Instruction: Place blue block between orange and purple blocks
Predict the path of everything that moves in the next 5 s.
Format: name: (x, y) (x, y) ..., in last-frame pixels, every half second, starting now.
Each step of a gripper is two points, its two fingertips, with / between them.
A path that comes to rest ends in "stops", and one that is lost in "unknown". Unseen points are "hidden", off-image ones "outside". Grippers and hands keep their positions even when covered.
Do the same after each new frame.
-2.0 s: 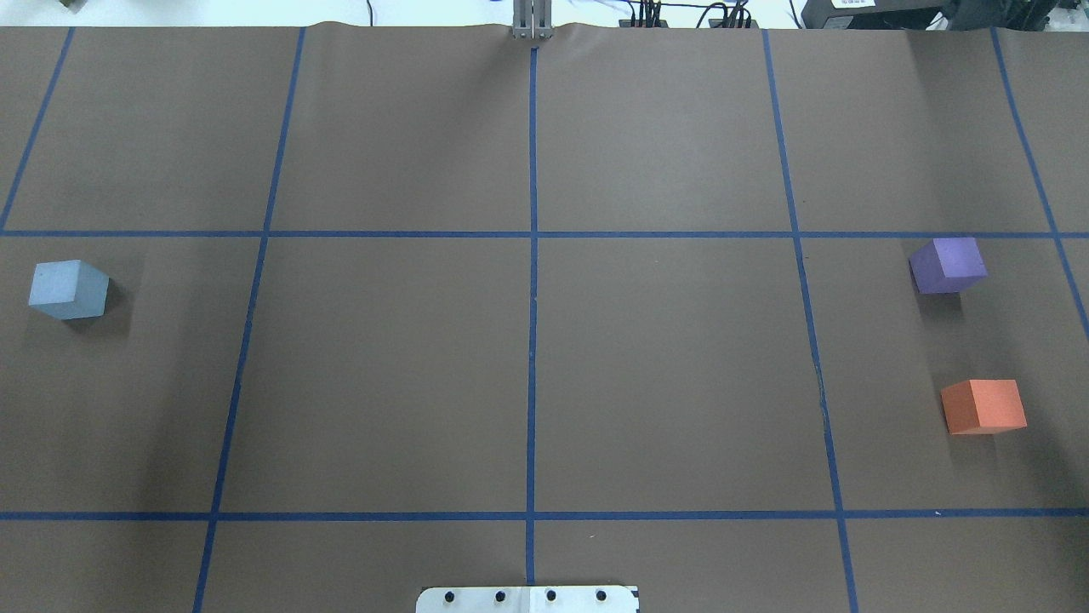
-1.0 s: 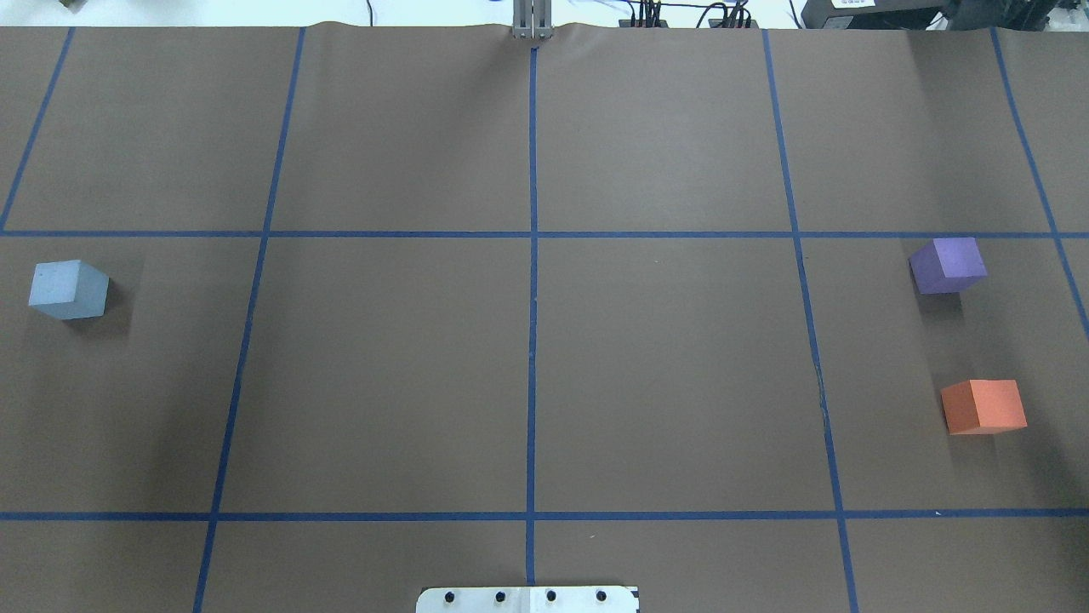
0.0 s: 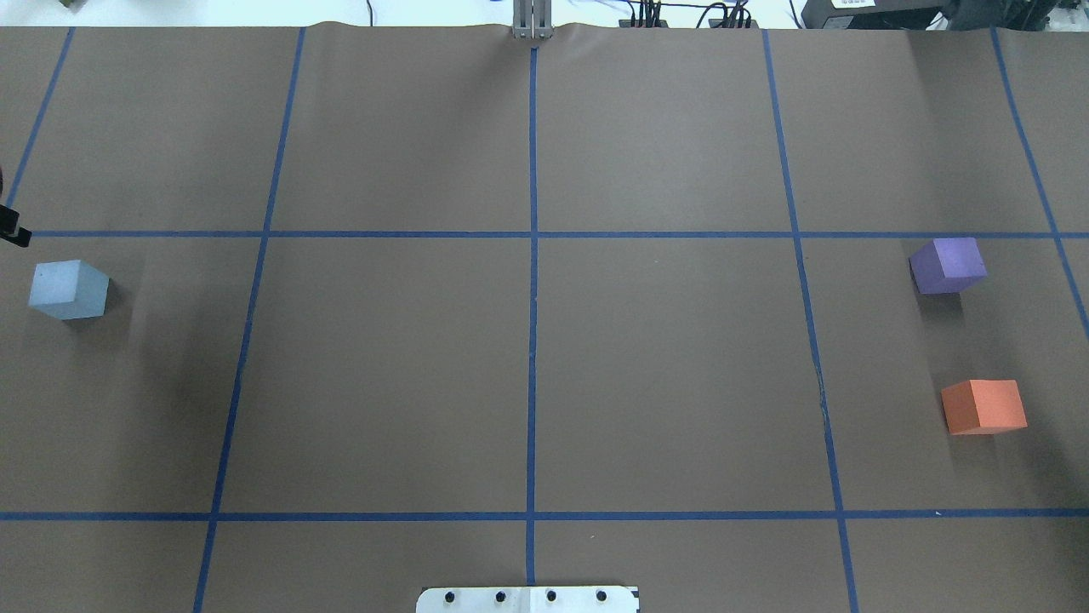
light blue block: (68, 289) (68, 290) (68, 291) (69, 291) (152, 248) (294, 251) (476, 303) (529, 322) stops
robot's left gripper: outside/(14, 237) (18, 265)/(82, 265) (26, 285)/(88, 288) (53, 283)/(94, 285) (125, 237)/(161, 239) (325, 260)/(363, 262) (486, 311)/(523, 311) (505, 320)/(543, 322) (464, 273)/(533, 276) (236, 205)/(313, 223) outside
robot's right gripper: outside outside outside outside outside outside outside outside outside (963, 231)/(1024, 227) (732, 268)/(799, 270)

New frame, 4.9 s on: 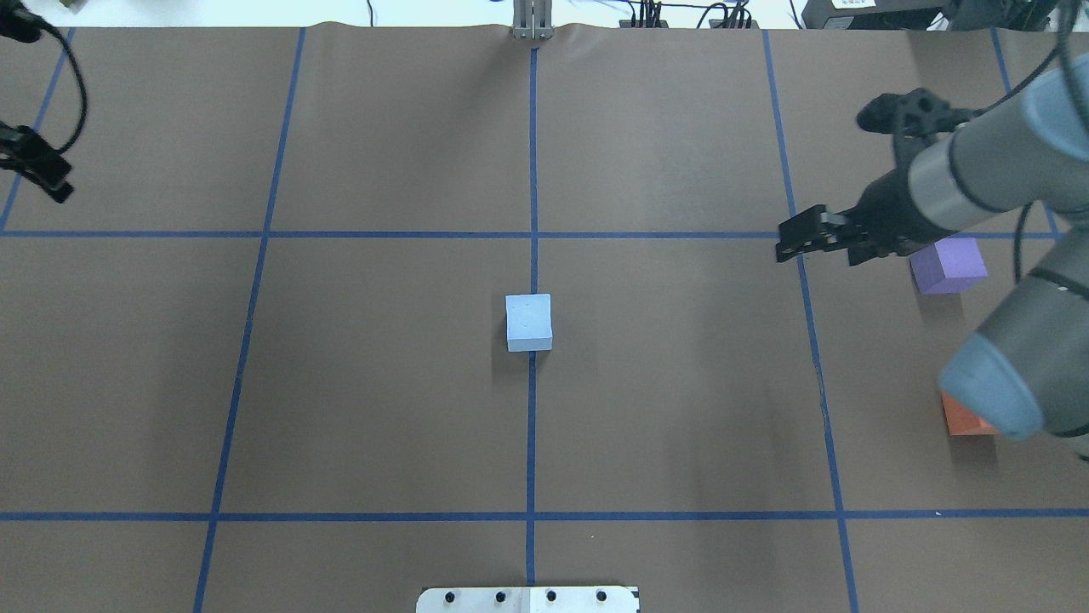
light blue block: (529, 322) (529, 322) (529, 322) (530, 322) (546, 317) (607, 292) (667, 267) (810, 254) (883, 278) (944, 305) (964, 322)
robot's left gripper: outside/(59, 192) outside outside outside outside outside outside outside stops
robot's right gripper: (784, 253)/(849, 255) (579, 297)/(652, 299) (486, 312)/(553, 313) (495, 329)/(558, 327) (504, 334)/(563, 331) (511, 326)/(550, 325) (608, 278)/(650, 277) (779, 260)/(820, 257) (900, 289)/(940, 290) (944, 320)/(981, 323) (937, 328)/(971, 333)

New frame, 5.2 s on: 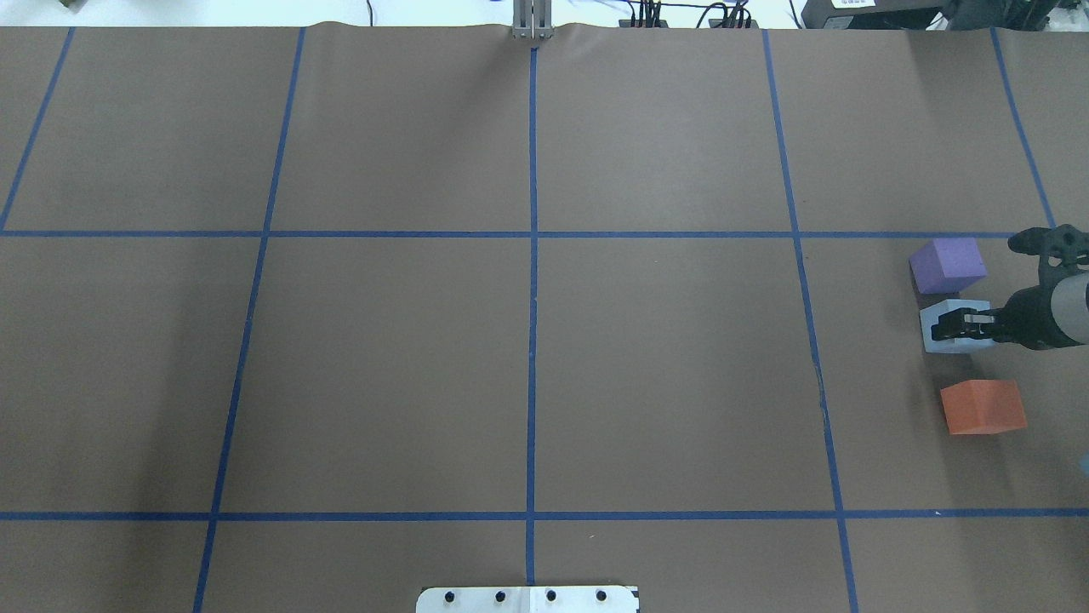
robot's right gripper: (927, 335)/(961, 338) (930, 344)/(982, 338) (969, 321)/(1022, 314) (1043, 279)/outside outside outside stops

